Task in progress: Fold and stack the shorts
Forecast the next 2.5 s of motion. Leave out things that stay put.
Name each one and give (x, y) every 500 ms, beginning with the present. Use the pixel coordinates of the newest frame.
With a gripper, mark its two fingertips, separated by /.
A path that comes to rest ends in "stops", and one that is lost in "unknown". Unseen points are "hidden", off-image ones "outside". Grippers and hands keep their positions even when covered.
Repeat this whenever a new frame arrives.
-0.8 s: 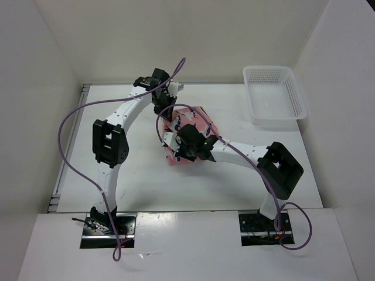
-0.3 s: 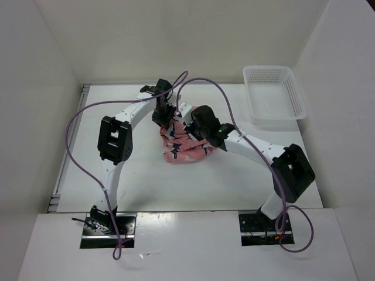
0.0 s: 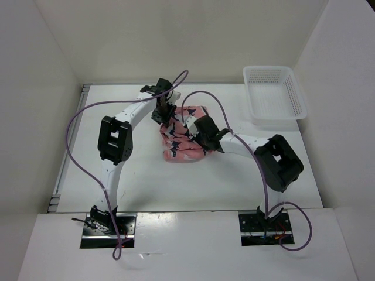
robot's left gripper: (161, 124)/(167, 127) (159, 123)/(168, 127) (161, 116)/(172, 121) (164, 154)/(174, 159) (160, 144)/(172, 150) (108, 111)/(127, 113)
robot's right gripper: (205, 142)/(205, 142) (206, 146)/(206, 145) (206, 131)/(207, 131) (215, 145)/(216, 145) (218, 123)/(220, 122) (282, 90)/(289, 89)

